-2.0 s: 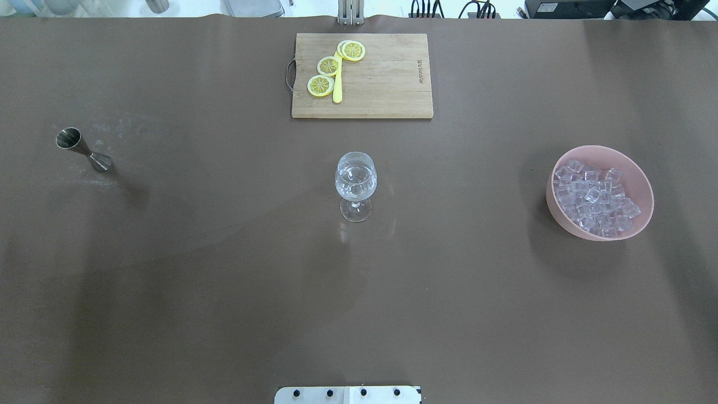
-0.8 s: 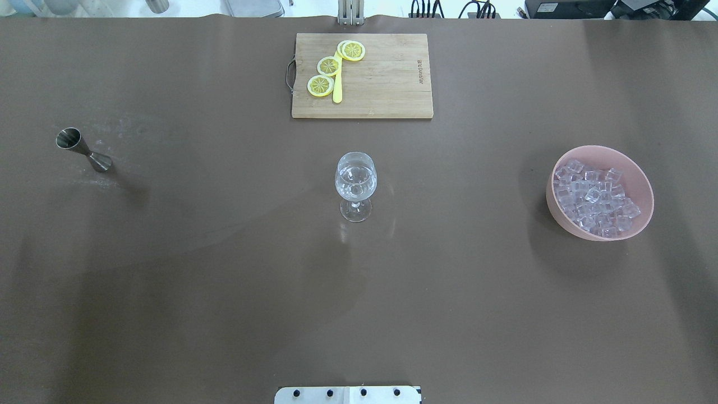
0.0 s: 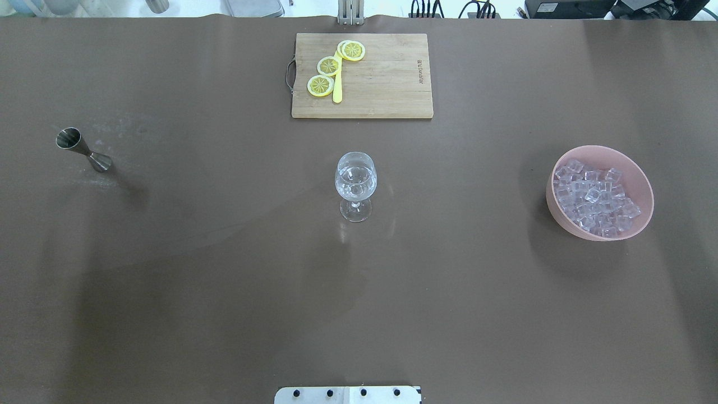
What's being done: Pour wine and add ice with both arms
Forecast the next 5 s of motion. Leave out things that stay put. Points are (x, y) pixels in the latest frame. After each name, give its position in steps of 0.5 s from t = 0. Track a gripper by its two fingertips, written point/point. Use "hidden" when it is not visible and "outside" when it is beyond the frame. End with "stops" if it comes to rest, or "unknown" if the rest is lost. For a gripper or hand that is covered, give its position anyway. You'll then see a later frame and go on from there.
robot's left gripper: outside outside outside outside/(20, 141) (7, 131)/(40, 150) (35, 144)/(65, 161) (54, 143)/(86, 160) (60, 139)/(92, 156) (70, 140)/(102, 157) (74, 141)/(105, 158) (80, 140)/(107, 155)

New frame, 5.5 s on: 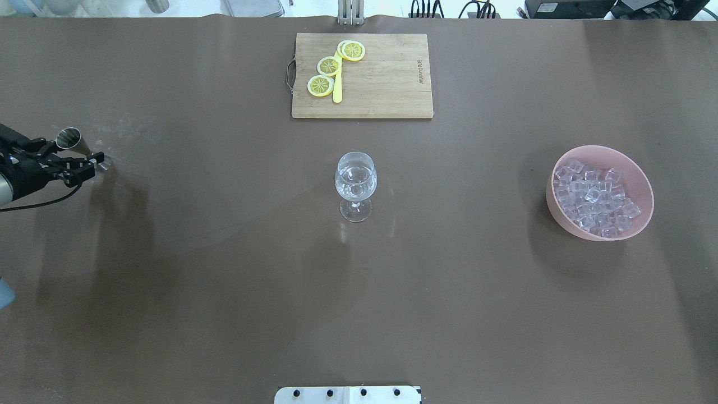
steel jigger: (83, 149) (83, 149) (83, 149) (88, 149) (99, 147) (123, 134) (160, 111) (202, 95) (233, 91) (265, 113) (286, 122)
robot's left gripper: (80, 143)/(107, 157) (81, 144)/(108, 158) (83, 145)/(109, 158) (98, 147)/(106, 151) (113, 148)/(120, 151) (132, 138)/(138, 142) (177, 110)/(184, 115) (214, 97)/(219, 105) (245, 91)/(250, 100) (276, 119)/(282, 128) (308, 133)/(314, 142)

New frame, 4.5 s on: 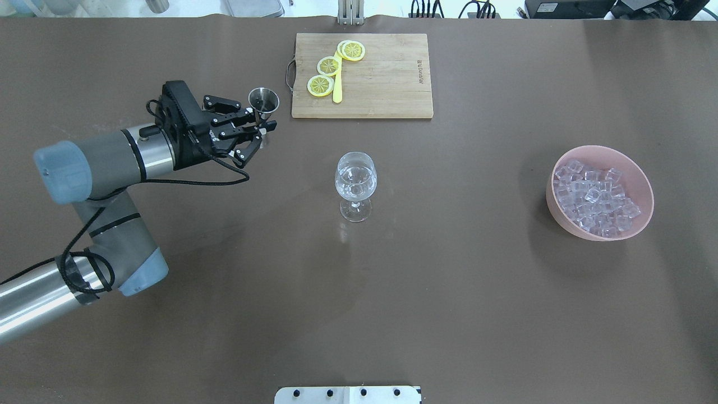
steel jigger: (264, 112) (285, 122) (306, 132) (327, 141) (341, 146) (339, 138) (334, 131) (331, 129) (330, 120) stops
robot's left gripper: (274, 117)/(280, 126) (307, 133)/(313, 142) (314, 132)/(319, 142) (329, 137)/(333, 148) (344, 139)/(347, 150) (339, 127)/(341, 139) (333, 118)/(334, 129) (331, 114)/(332, 124) (332, 104)/(332, 114) (328, 92)/(327, 103) (332, 96)/(329, 105)

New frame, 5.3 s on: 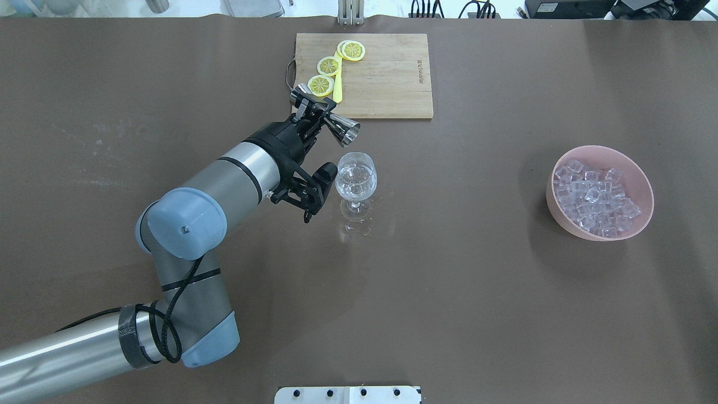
steel jigger: (328, 116) (323, 102) (284, 82) (232, 65) (164, 63) (80, 69) (31, 66) (27, 70) (42, 84) (57, 91) (64, 97)
robot's left gripper: (334, 102)/(331, 112) (332, 89)/(330, 99) (279, 65)/(283, 76) (237, 69)/(246, 77) (167, 63)/(176, 68) (85, 69)/(94, 70) (35, 65)/(44, 65) (41, 75)/(50, 75) (52, 86)/(61, 86) (66, 94)/(75, 93) (70, 98)/(81, 98)
robot's right gripper: outside outside outside outside (706, 130)/outside (686, 133)/outside (669, 140)/(707, 147) (657, 145)/(696, 150) stops

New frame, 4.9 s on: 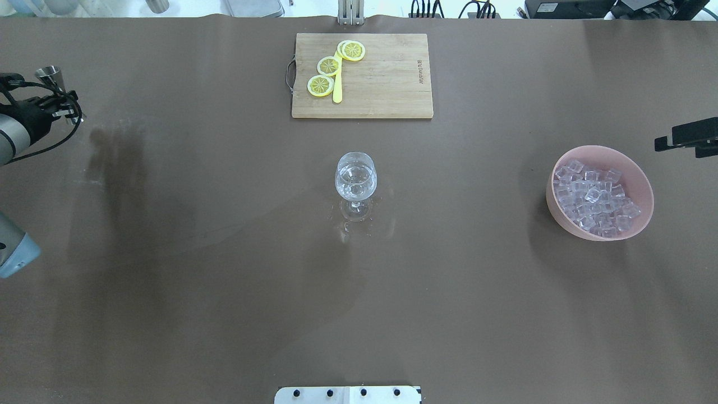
steel jigger: (62, 95) (73, 102) stops
robot's left gripper: (70, 97)/(79, 97) (72, 101)/(87, 101) (71, 104)/(96, 105) (51, 120)/(89, 123) (30, 137)/(66, 141) (4, 132)/(38, 132) stops
robot's right gripper: (656, 146)/(695, 152) (656, 146)/(694, 152) (657, 146)/(695, 152) (658, 146)/(696, 152) (652, 146)/(691, 152) (612, 177)/(652, 179) (592, 193)/(625, 193) (583, 192)/(612, 192) (586, 193)/(603, 193) (591, 192)/(592, 192) (593, 187)/(593, 187)

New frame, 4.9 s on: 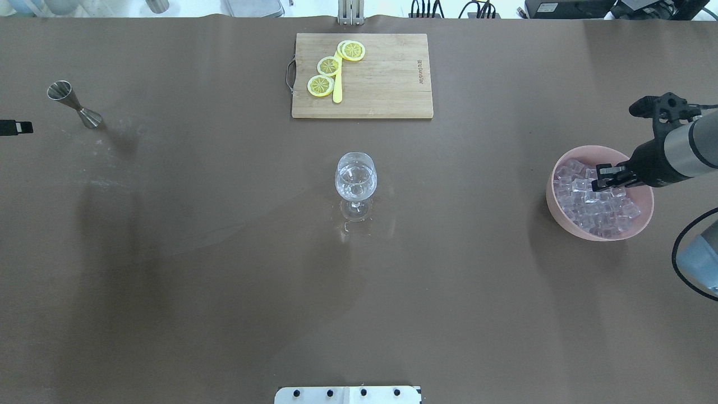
clear ice cube: (591, 196) (590, 196) (588, 196) (587, 196) (539, 173) (487, 148) (420, 127) (363, 134) (358, 151) (356, 179) (356, 181)
robot's left gripper: (0, 129)/(34, 128) outside/(33, 128) outside/(33, 129) outside/(32, 128) outside/(32, 128) outside/(32, 129) outside/(25, 129) outside/(14, 134) outside/(11, 134) outside/(8, 131) outside
robot's right gripper: (593, 187)/(593, 187) (585, 189)/(598, 189) (576, 193)/(611, 193) (581, 197)/(603, 197) (587, 191)/(597, 191) (524, 148)/(536, 149) (402, 125)/(414, 128) (353, 136)/(365, 140) (350, 147)/(364, 151) (358, 140)/(409, 154) (489, 116)/(539, 117)

